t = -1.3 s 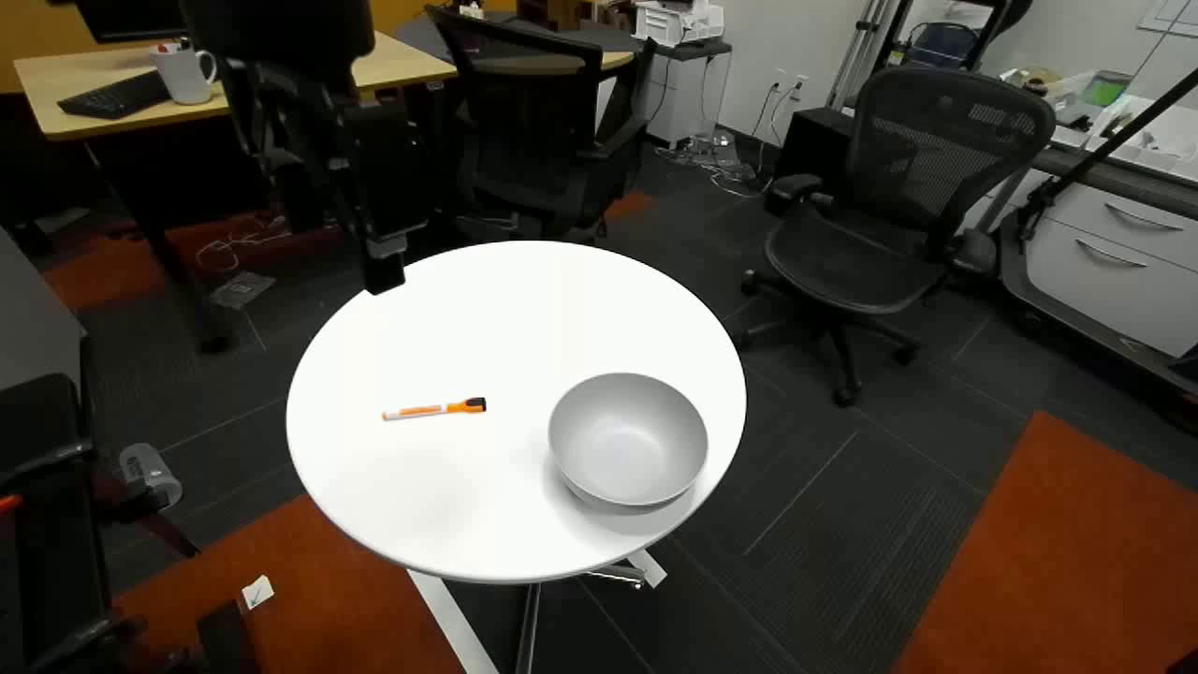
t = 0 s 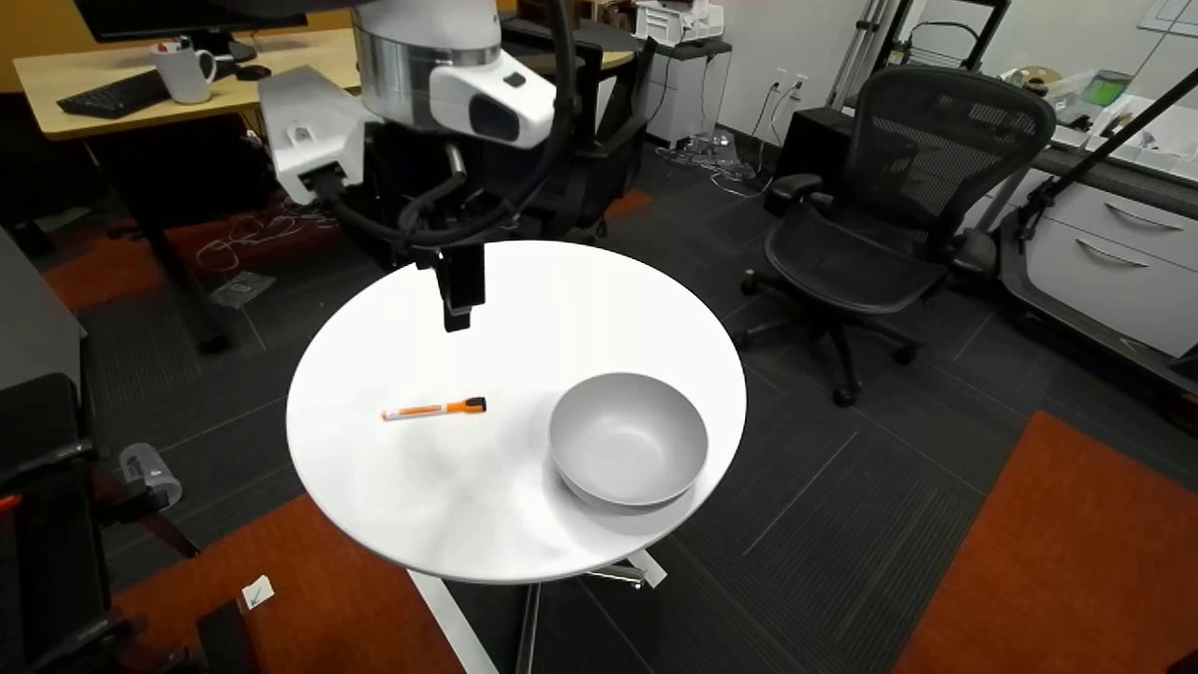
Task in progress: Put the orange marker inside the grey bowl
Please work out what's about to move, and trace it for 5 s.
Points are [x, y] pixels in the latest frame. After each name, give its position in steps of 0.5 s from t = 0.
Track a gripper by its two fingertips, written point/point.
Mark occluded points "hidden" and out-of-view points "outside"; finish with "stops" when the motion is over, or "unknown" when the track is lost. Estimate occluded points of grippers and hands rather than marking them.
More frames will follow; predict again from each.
orange marker: [434, 410] [434, 410] [434, 410] [434, 410] [434, 410] [435, 410] [442, 413] [449, 415] [490, 388] [553, 367] [627, 370]
gripper: [461, 325]/[431, 269] [452, 345]/[436, 293] [445, 376]/[447, 322] [447, 400]/[460, 348] [437, 412]/[457, 362] [441, 432]/[460, 385] [459, 420]/[466, 400] [474, 419]/[477, 409] [516, 387]/[517, 377] [583, 367]/[584, 356] [668, 363]/[665, 350]

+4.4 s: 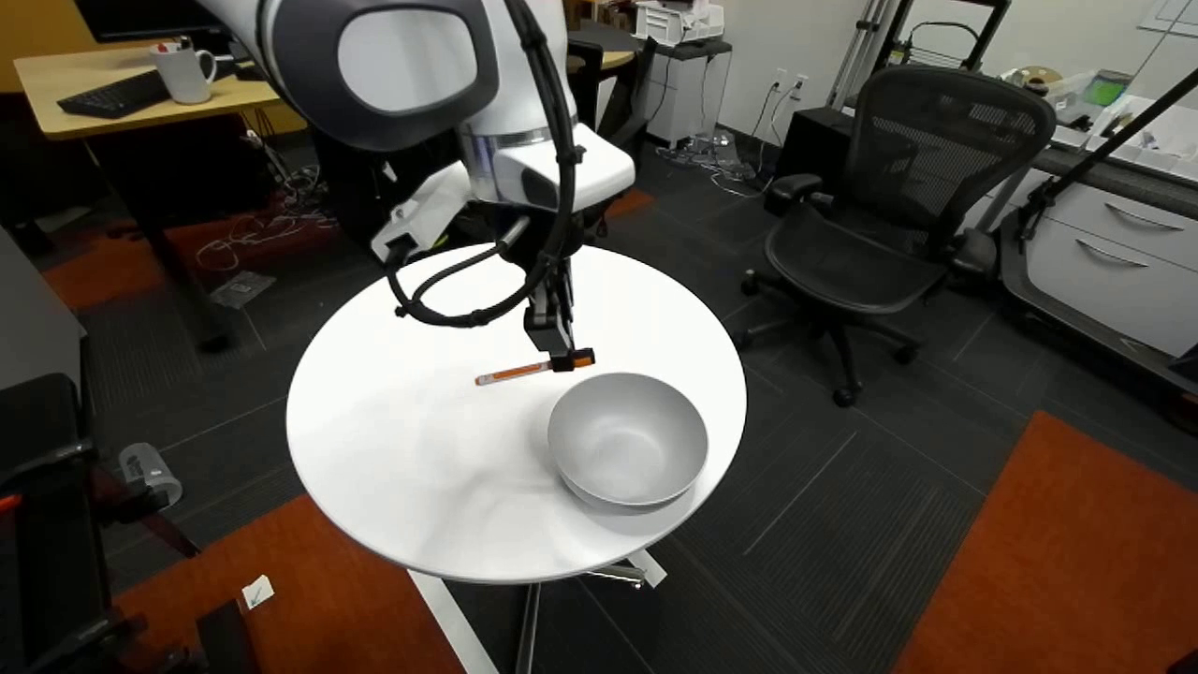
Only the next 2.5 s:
orange marker: [535, 367] [621, 365] [626, 399] [626, 436] [623, 456] [618, 460]
gripper: [564, 367]/[565, 356] [657, 364]/[656, 352] [680, 366]/[677, 354] [673, 397]/[671, 385] [682, 416]/[674, 377] [691, 418]/[677, 361]

